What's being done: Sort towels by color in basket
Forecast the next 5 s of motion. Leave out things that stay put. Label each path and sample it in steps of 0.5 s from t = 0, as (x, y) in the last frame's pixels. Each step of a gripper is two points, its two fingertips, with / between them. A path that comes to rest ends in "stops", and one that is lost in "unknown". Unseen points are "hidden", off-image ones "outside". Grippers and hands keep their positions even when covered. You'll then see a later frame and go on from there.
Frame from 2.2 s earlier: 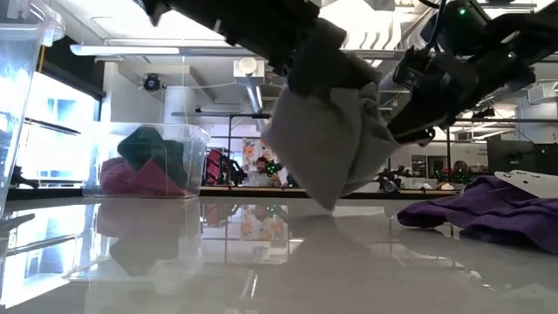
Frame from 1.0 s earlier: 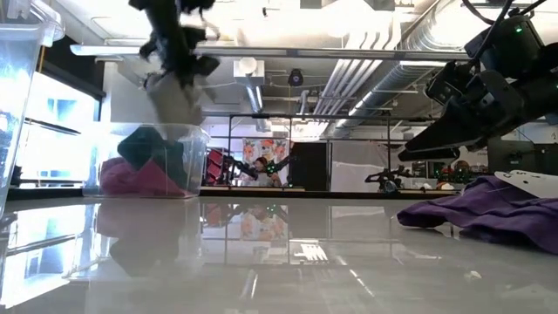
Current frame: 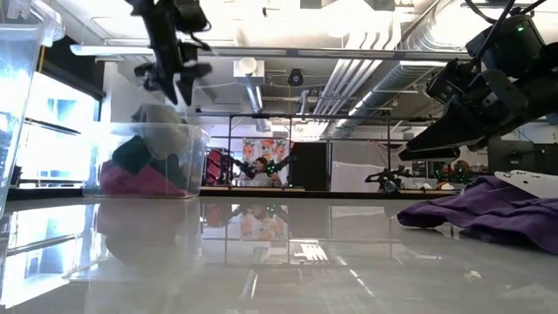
gray towel: (162, 132) (171, 146) (179, 157) stops
purple towel: (497, 212) (497, 212) (497, 212) (497, 212) (487, 214) (434, 209) (385, 200) (371, 191) (355, 194) (302, 131) (212, 40)
clear plastic bin: (16, 100) (23, 105) (29, 109) stops
robot's left gripper: (177, 105)/(188, 106) (185, 137)/(190, 137) (196, 142)/(197, 142) (251, 52)/(252, 52) (354, 21)/(355, 21) (399, 44)/(401, 44) (382, 115)/(396, 117) (368, 151)/(386, 160) (373, 178)/(380, 183) (313, 149)/(315, 150) (211, 1)/(213, 2)
robot's right gripper: (407, 142)/(402, 149) (405, 141)/(400, 148) (405, 141)/(400, 148) (495, 147)/(464, 153) outside/(540, 213) (439, 203)/(436, 201) (400, 180)/(400, 180) (391, 135)/(390, 135) (388, 130)/(387, 130) (406, 129)/(401, 132) (421, 120)/(414, 124)

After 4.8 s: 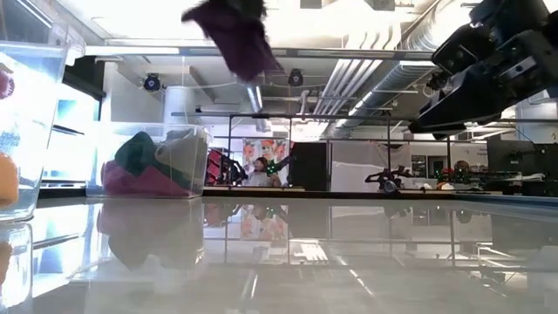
purple towel: (235, 35) (179, 52) (146, 121) (142, 130) (137, 139) (136, 137) (137, 129) (134, 141) (132, 147) stops
robot's left gripper: (243, 14)/(245, 16) (183, 34)/(184, 35) (154, 118)/(156, 119) (146, 154)/(153, 156) (143, 120)/(158, 123) (146, 155)/(146, 155) (146, 124)/(147, 124) (148, 113)/(150, 114) (173, 112)/(181, 115) (231, 98)/(239, 97) (314, 94)/(326, 88)
robot's right gripper: (418, 120)/(411, 124) (417, 126)/(411, 129) (419, 131)/(414, 134) (419, 131)/(414, 134) (413, 132)/(409, 135) (412, 133)/(408, 135) (410, 133)/(407, 135) (410, 133)/(407, 136) (408, 130)/(405, 133) (406, 125)/(403, 128) (448, 71)/(441, 77)

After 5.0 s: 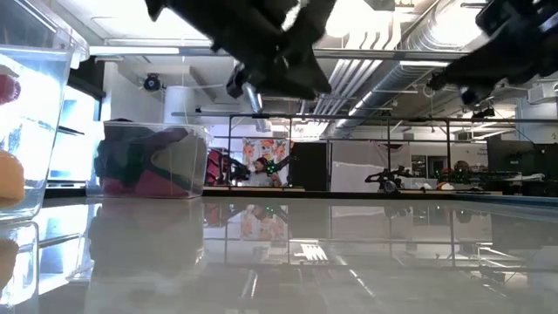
robot's left gripper: (314, 94)/(326, 88) (288, 89)/(293, 86) (251, 94)/(251, 94) (257, 46)/(257, 46) (176, 35)/(176, 35) (158, 47)/(158, 47) (154, 52)/(154, 52) (141, 58)/(141, 58) (139, 72)/(139, 72) stops
robot's right gripper: (448, 71)/(441, 77) (517, 4)/(500, 14) outside/(487, 3) (469, 50)/(469, 50) (476, 57)/(476, 57) (448, 83)/(448, 83) (446, 91)/(446, 91) (447, 90)/(447, 90) (448, 92)/(448, 92) (441, 83)/(441, 83) (443, 80)/(443, 80)

